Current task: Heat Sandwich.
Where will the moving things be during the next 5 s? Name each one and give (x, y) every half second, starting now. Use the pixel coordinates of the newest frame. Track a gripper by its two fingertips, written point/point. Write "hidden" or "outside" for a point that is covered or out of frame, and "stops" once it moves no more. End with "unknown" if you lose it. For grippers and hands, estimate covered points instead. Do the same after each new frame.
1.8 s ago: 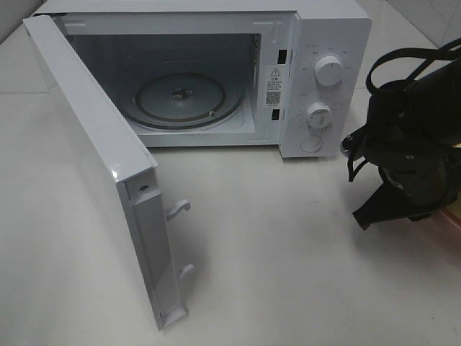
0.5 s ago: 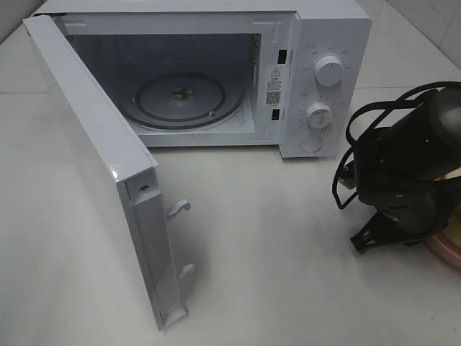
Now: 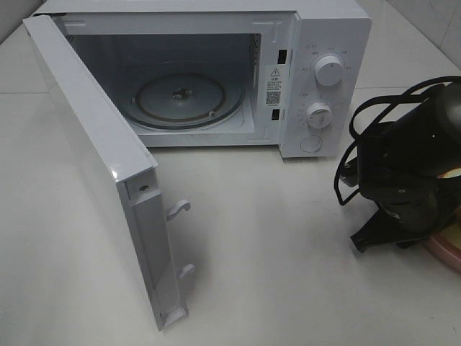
right gripper: (403, 242)/(421, 213) (389, 219)/(375, 189) outside outside outside outside outside outside outside outside outside

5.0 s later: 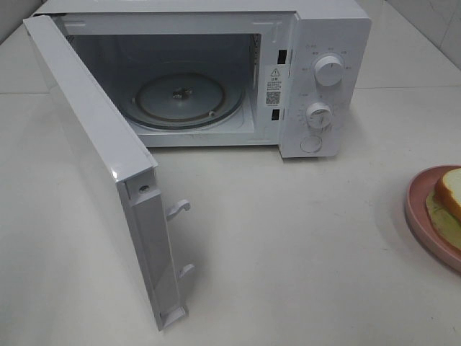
white microwave door: (109, 163) (109, 163) (109, 163) (109, 163) (109, 163) (109, 163) (127, 154) (152, 131) (172, 102) (171, 98) (170, 93)
left gripper: outside outside outside outside outside (22, 167)/(15, 130) (69, 156)/(59, 121) (121, 140)/(106, 108) (174, 122)/(154, 93) (218, 112)/(194, 86) (263, 102)/(235, 79)

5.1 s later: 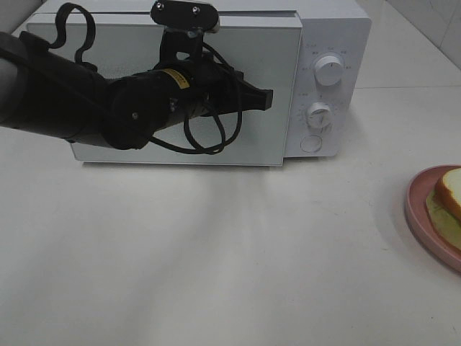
left gripper: (272, 99)/(243, 78) (288, 94)/(257, 75) (295, 93)/(263, 74) (293, 94)/(261, 75) (291, 96)/(259, 76) (279, 134)/(261, 109) (267, 181)/(260, 148) (177, 185)/(167, 136) (22, 138)/(1, 85) outside outside

